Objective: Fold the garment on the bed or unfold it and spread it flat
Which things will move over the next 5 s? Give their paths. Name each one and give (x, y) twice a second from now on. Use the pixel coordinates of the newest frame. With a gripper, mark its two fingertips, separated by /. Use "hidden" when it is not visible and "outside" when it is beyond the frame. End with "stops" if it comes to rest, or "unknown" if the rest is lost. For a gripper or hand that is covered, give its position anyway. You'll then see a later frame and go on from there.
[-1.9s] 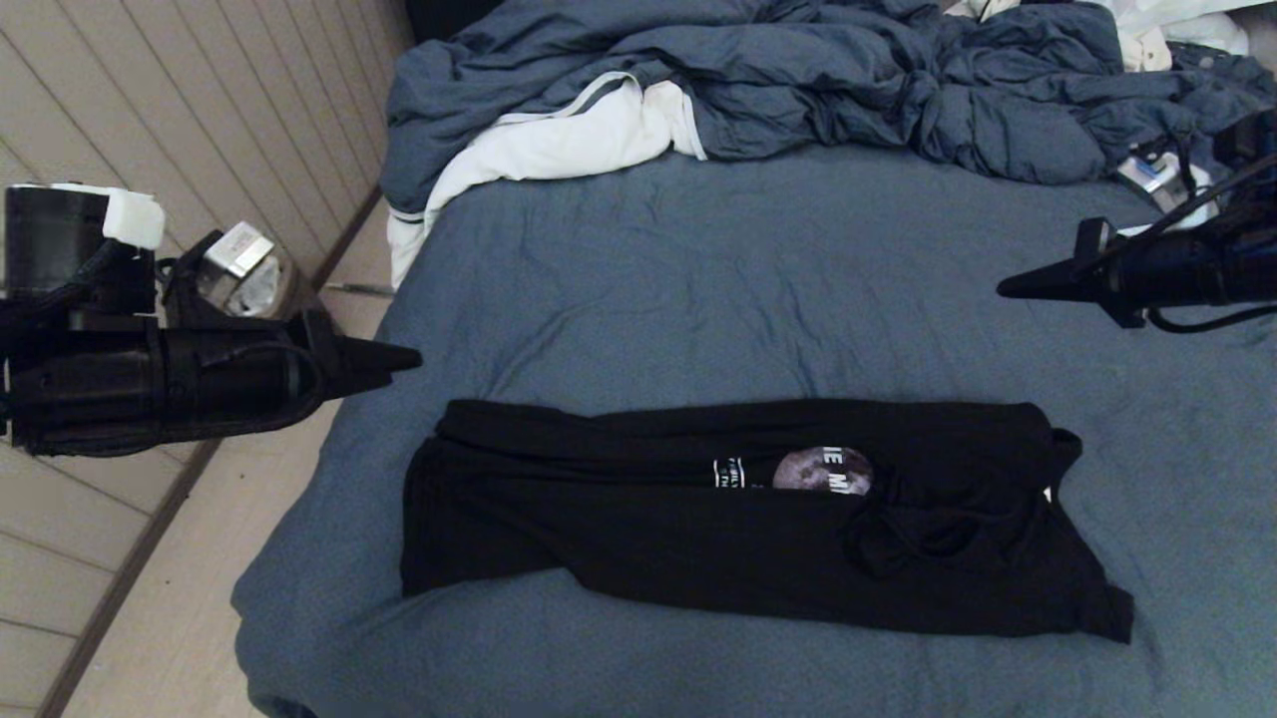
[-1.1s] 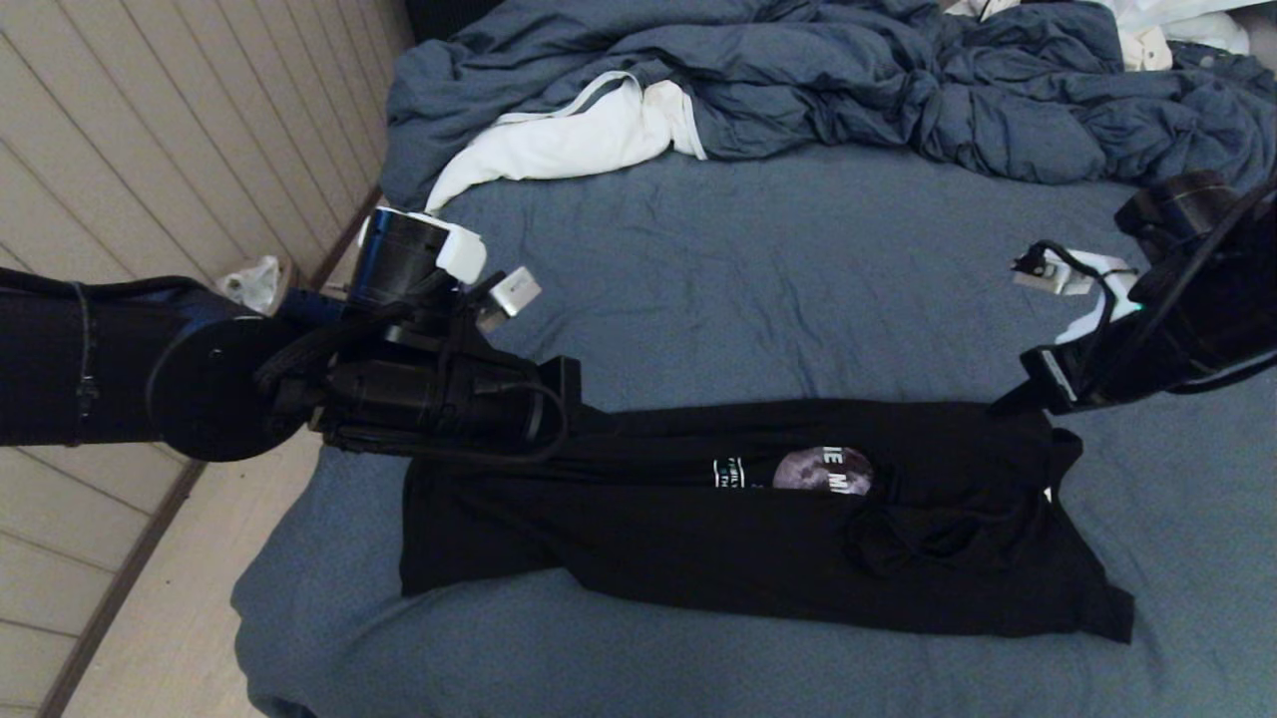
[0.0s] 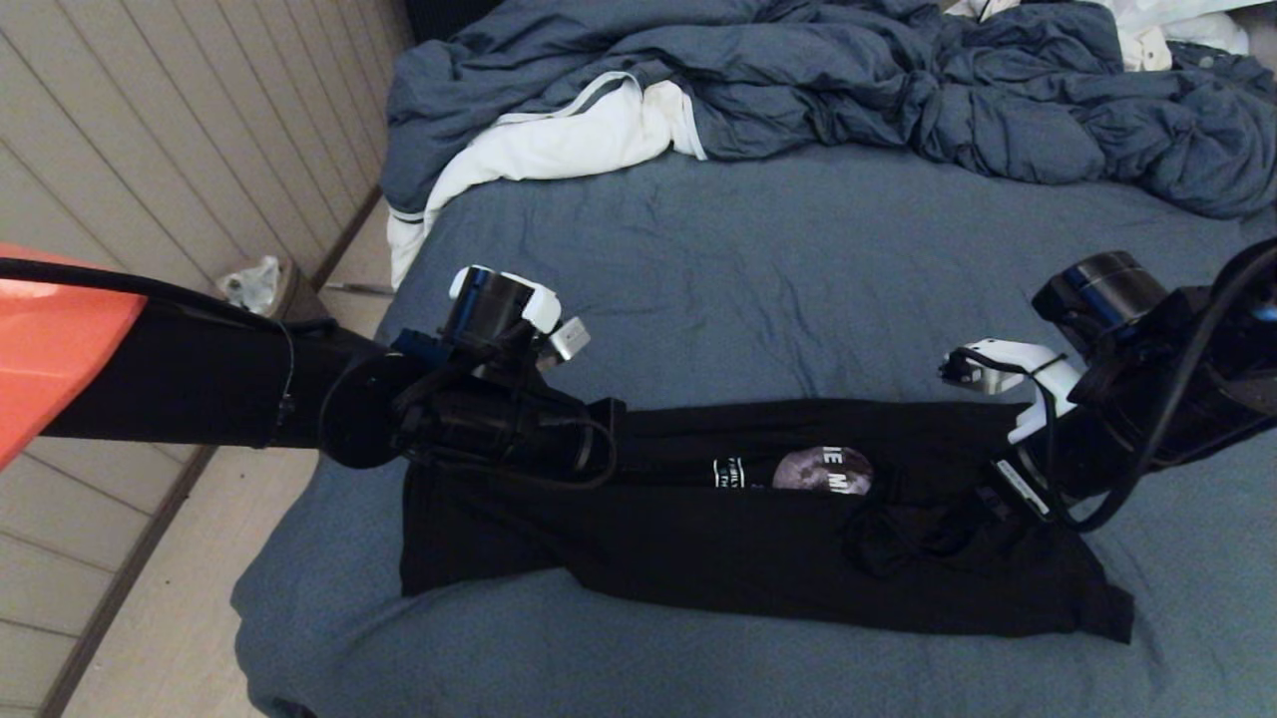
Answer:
black T-shirt with moon print: (766, 513) (766, 513) (766, 513) (766, 513) (766, 513) (766, 513) (772, 504) (778, 495) (781, 488) stops
robot's left gripper: (646, 464)/(648, 464) (647, 478)/(649, 478) (649, 484)/(651, 483) (650, 486)/(651, 485) (650, 488)/(651, 487) (650, 489)/(652, 489) (650, 483)/(652, 483) (651, 474)/(652, 473) (651, 459)/(653, 459) (643, 419)/(645, 418) (643, 416)/(645, 416)
robot's right gripper: (944, 533)/(1001, 493) (957, 571)/(1019, 519) (941, 572)/(1003, 522) (941, 556)/(976, 527) (960, 538)/(963, 535) (968, 465)/(972, 463) (945, 361)/(950, 359) (938, 302)/(943, 301) (932, 257)/(937, 257) (929, 259)/(933, 259) (926, 268)/(930, 268)

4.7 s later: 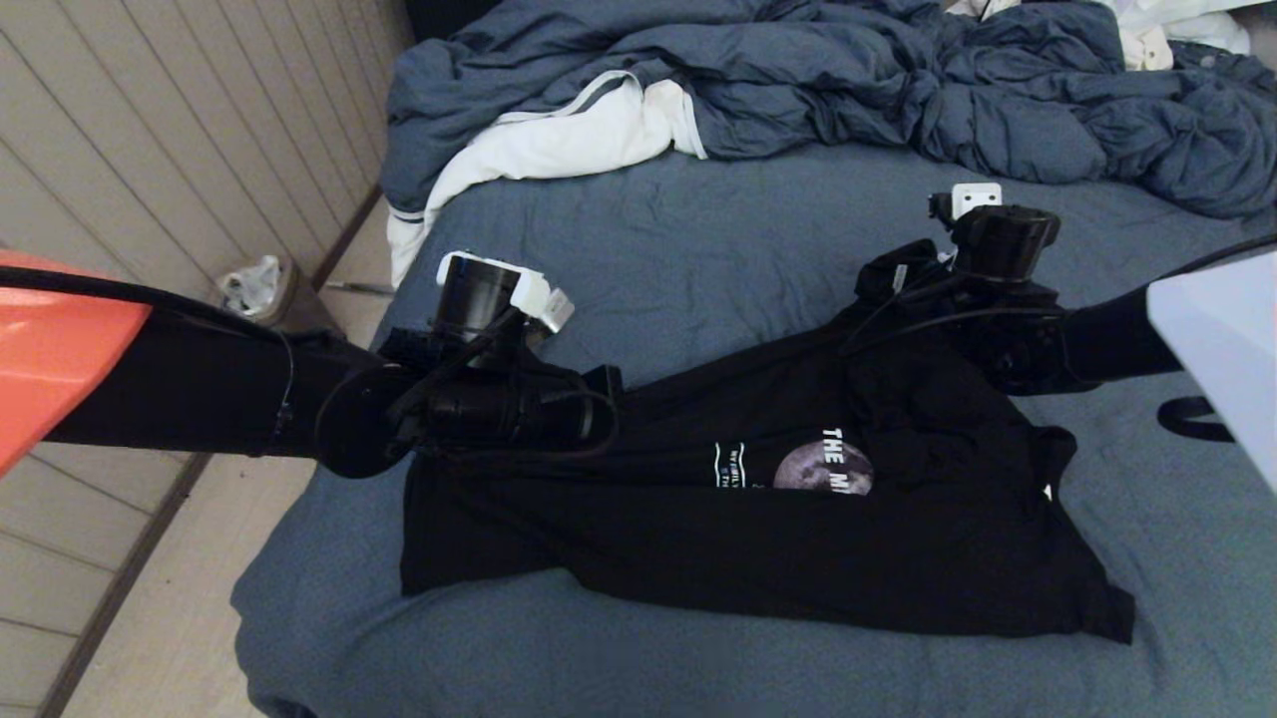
robot's left gripper: (645, 423)/(647, 423) (607, 404)/(609, 404) (596, 431)/(598, 431) (570, 425)/(571, 425) (518, 385)/(520, 385) (491, 357)/(493, 357) (484, 333)/(486, 332) (490, 320)/(491, 320) (502, 298)/(503, 297) (512, 297)/(514, 297) (552, 346)/(554, 346)
robot's right gripper: (927, 264)/(931, 264) (925, 269)/(930, 269) (927, 268)/(931, 268) (928, 267)/(932, 267) (928, 266)/(933, 266) (929, 266)/(933, 266) (927, 266)/(950, 267) (914, 252)/(981, 254) (943, 222)/(1030, 234) (946, 224)/(1034, 237) (947, 312)/(959, 313)

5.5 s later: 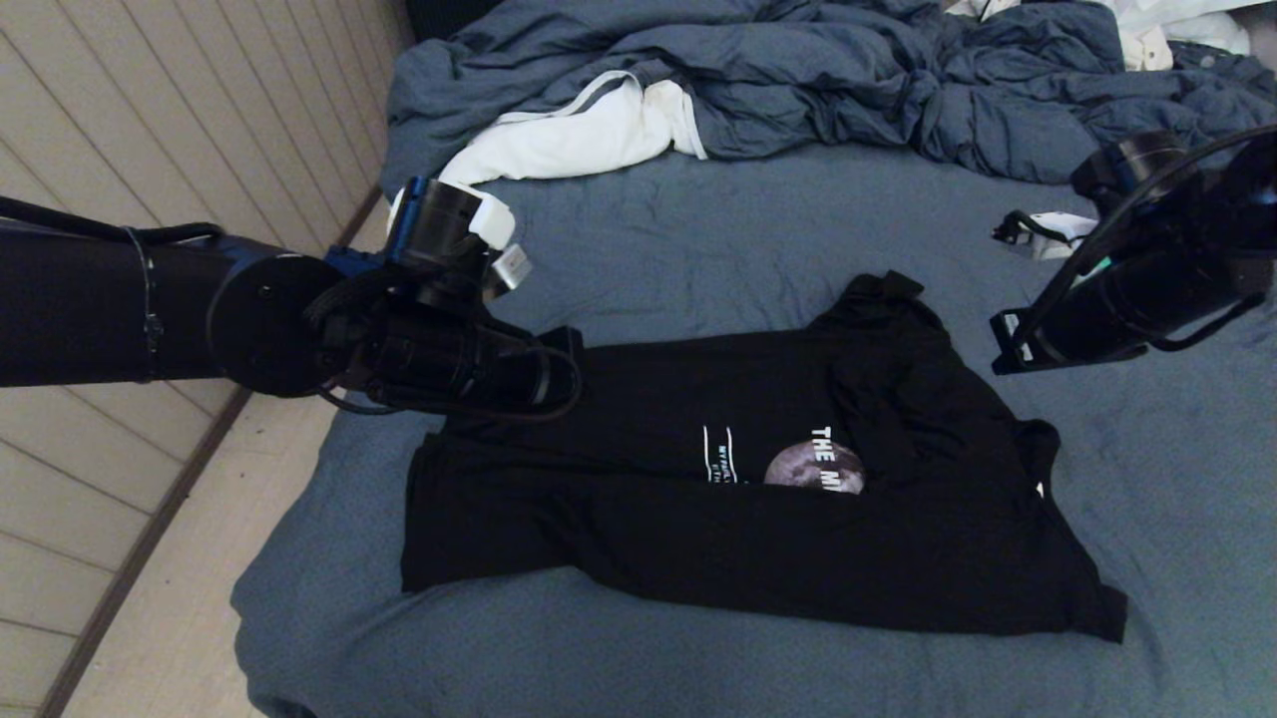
robot's left gripper: (588, 394)/(590, 394) (618, 442)/(620, 441) (628, 467)/(630, 467) (631, 469)/(633, 469) (633, 467)/(635, 466) (631, 449)/(632, 448) (629, 448)/(631, 447) (630, 448)/(631, 447) (625, 434)/(627, 434) (623, 426)/(625, 426) (621, 421)/(623, 421)
robot's right gripper: (998, 374)/(1002, 374) (1010, 409)/(1012, 408) (987, 442)/(1031, 424) (926, 416)/(995, 399) (889, 400)/(966, 390) (876, 378)/(957, 376) (895, 382)/(936, 381) (919, 374)/(922, 374) (968, 369)/(972, 369) (1061, 464)/(1065, 464) (1195, 672)/(1200, 670)

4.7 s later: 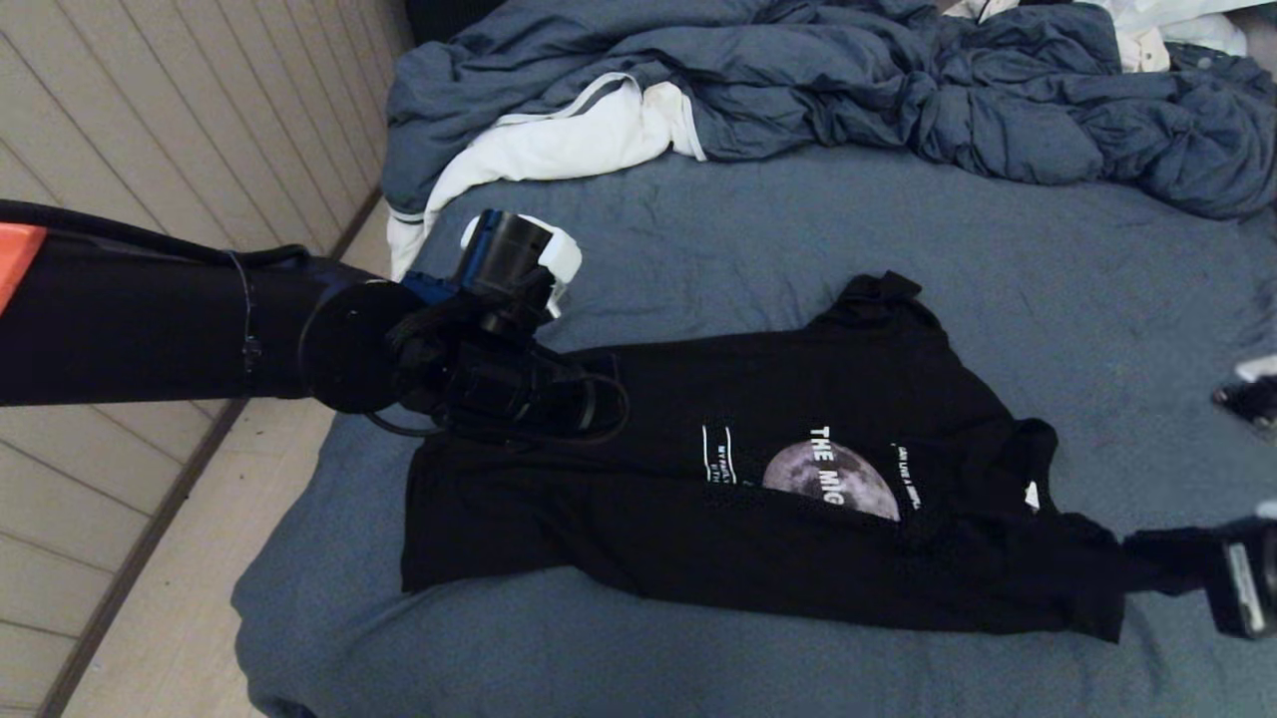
black T-shirt with moon print: (770, 477) (780, 490) (785, 499) stops
robot's left gripper: (622, 424)/(624, 423) (621, 422)/(623, 421) (622, 423)/(624, 423) (624, 427)/(626, 427) (624, 428)/(626, 427) (623, 429)/(625, 429) (615, 460)/(617, 460) (546, 495)/(548, 494) (470, 429)/(472, 428) (459, 383)/(461, 382) (425, 392)/(474, 372)
robot's right gripper: (1132, 551)/(1136, 550) outside outside outside outside (1190, 692)/(1256, 663) (997, 339)/(1000, 338) (891, 325)/(894, 325) (870, 351)/(873, 351) stops

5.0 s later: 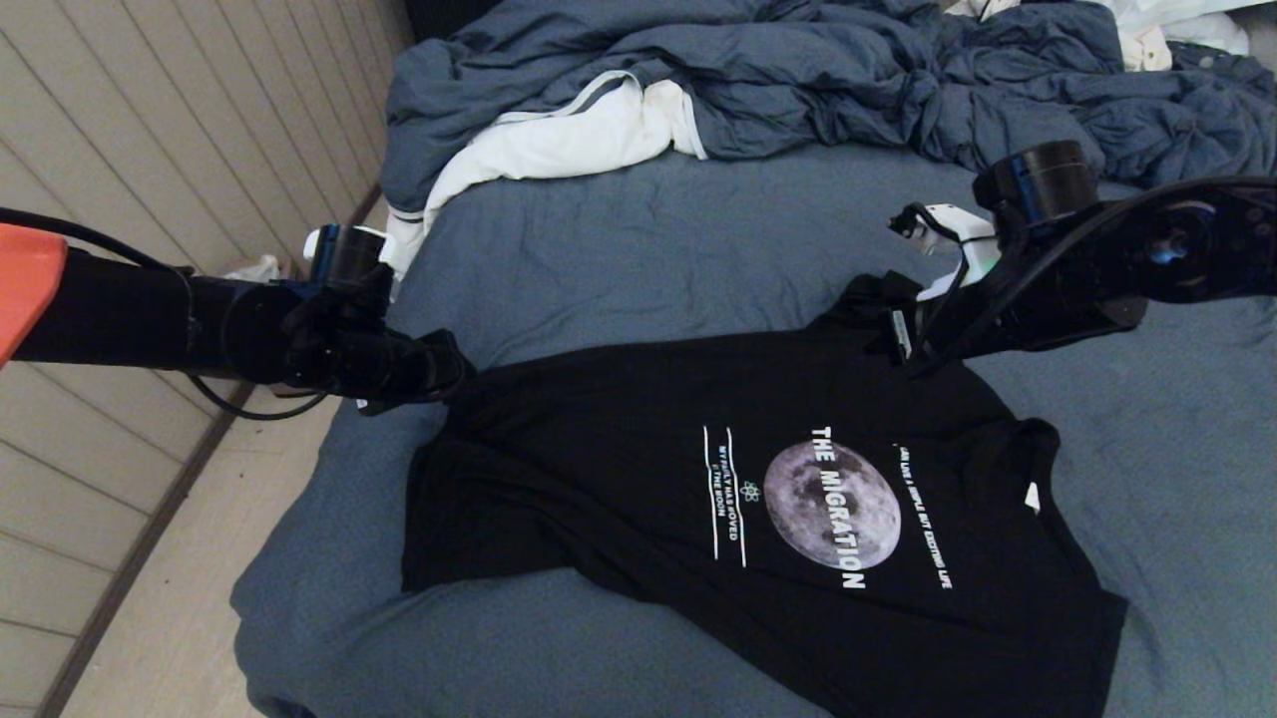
black T-shirt with moon print: (786, 507) (786, 507) (786, 507) (784, 504) (779, 493) stops
robot's left gripper: (425, 392)/(474, 372) (427, 397)/(492, 373) (464, 385)/(466, 384) (466, 346)/(469, 345) (456, 280)/(459, 278) (444, 275)/(447, 273) (437, 292)/(451, 286) (414, 303)/(464, 281) (435, 354)/(471, 339) (485, 368)/(486, 367) (481, 384)/(509, 373)

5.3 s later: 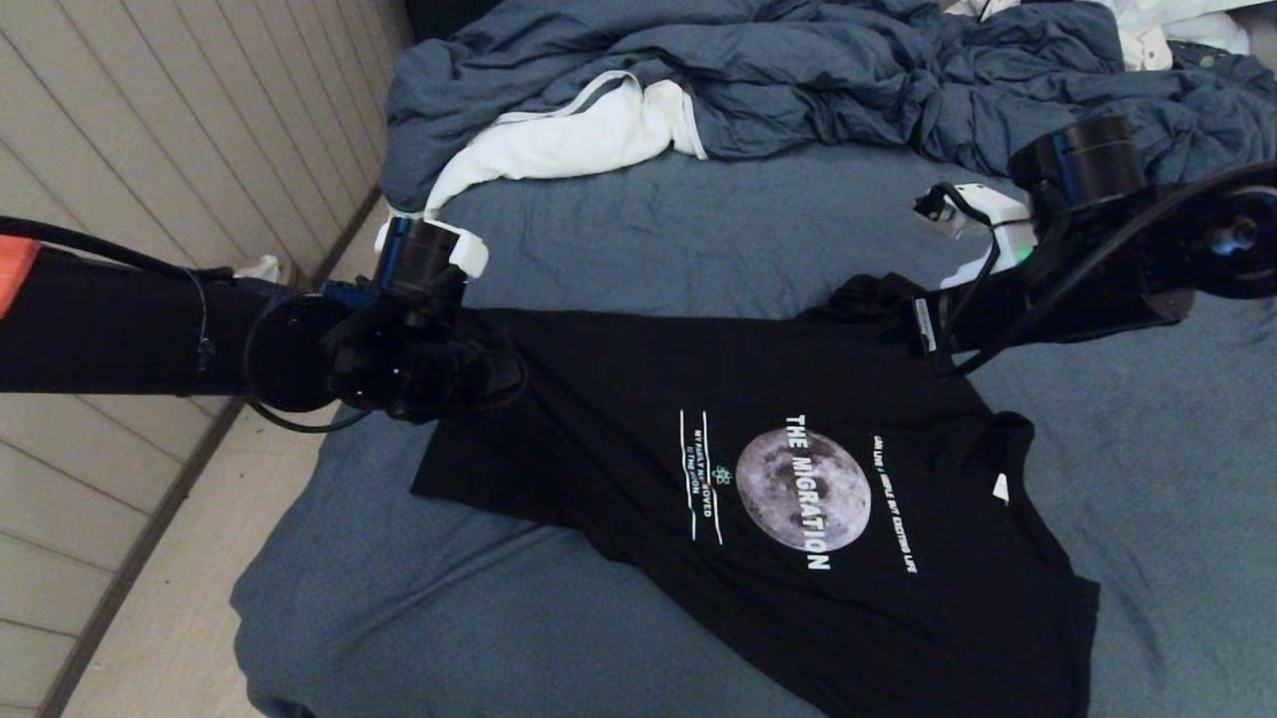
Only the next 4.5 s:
black T-shirt with moon print: (770, 489) (770, 489) (770, 489) (769, 489) (758, 494) (747, 498) (737, 507) (730, 516) stops
robot's left gripper: (470, 389)/(522, 370) (455, 400)/(525, 373) (468, 394)/(513, 376) (487, 387)/(488, 386) (450, 436)/(451, 435) (389, 562)/(391, 561) (365, 672)/(368, 672) (332, 707)/(335, 707) (305, 709)/(362, 707) (283, 601)/(389, 580)

